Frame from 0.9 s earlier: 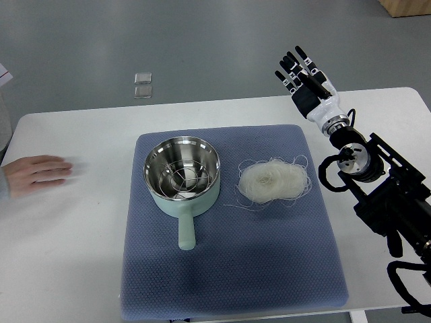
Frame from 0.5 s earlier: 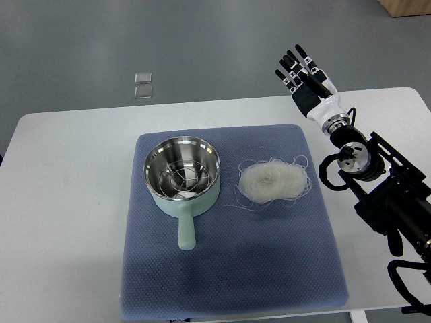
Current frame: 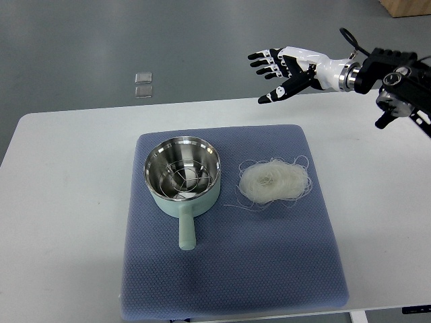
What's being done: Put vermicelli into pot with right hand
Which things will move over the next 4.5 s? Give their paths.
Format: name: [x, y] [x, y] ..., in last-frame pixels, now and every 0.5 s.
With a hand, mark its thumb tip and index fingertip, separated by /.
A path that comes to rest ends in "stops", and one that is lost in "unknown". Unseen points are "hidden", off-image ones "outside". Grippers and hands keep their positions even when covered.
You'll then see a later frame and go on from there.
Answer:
white vermicelli bundle: [273, 181] [273, 181] [273, 181] [272, 168] [269, 135] [266, 102] [210, 115] [171, 140] [174, 167] [175, 172]
right robot hand: [259, 101]/[249, 57] [267, 135]/[248, 95] [275, 168]/[248, 133] [278, 175]/[249, 143] [272, 143]/[252, 109] [266, 111]/[255, 76] [211, 125]/[197, 90] [176, 143]/[155, 108] [189, 152]/[157, 114] [196, 80]/[181, 30]

